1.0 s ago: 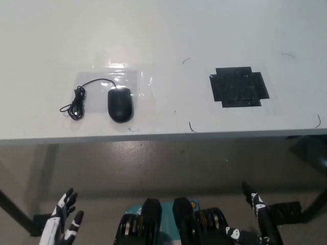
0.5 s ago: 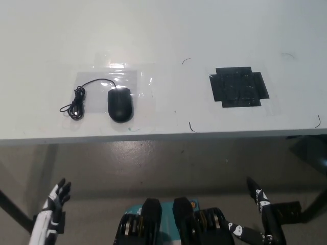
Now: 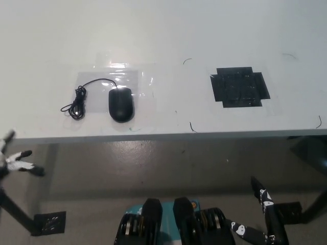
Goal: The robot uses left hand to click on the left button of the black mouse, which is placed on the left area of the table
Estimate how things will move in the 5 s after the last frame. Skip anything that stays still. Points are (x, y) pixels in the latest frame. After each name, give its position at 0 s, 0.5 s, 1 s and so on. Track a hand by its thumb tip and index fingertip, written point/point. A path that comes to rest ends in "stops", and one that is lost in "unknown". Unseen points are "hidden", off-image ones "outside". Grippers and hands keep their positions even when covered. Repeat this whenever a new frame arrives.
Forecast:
left robot hand: (42, 173)/(13, 132) (22, 58)/(7, 76) (50, 5)/(56, 25) (101, 10)/(102, 24) (123, 31)/(108, 48) (129, 59)/(110, 74) (130, 65)/(108, 81) (133, 65)/(109, 81) (143, 72)/(119, 87) (137, 77)/(112, 90) (134, 81)/(108, 93)
right robot hand: (225, 222)/(252, 178) (227, 223)/(254, 179) (229, 225)/(256, 181) (230, 226)/(257, 182) (232, 224)/(260, 181) (235, 224)/(262, 179) (234, 220)/(261, 177) (233, 220)/(260, 176) (233, 219)/(259, 175) (232, 218)/(259, 173) (232, 216)/(259, 171)

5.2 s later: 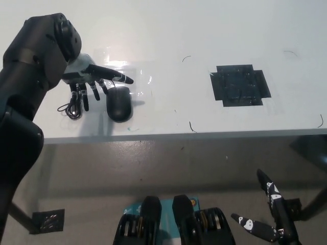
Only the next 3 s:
left robot hand: (133, 82)/(107, 93) (134, 86)/(109, 96) (130, 50)/(109, 63) (125, 49)/(106, 76) outside outside (111, 219)/(115, 226)
right robot hand: (232, 215)/(259, 170) (232, 215)/(258, 170) (232, 216)/(258, 170) (233, 221)/(259, 176) (233, 229)/(259, 185) (233, 236)/(259, 192) (231, 238)/(256, 193)

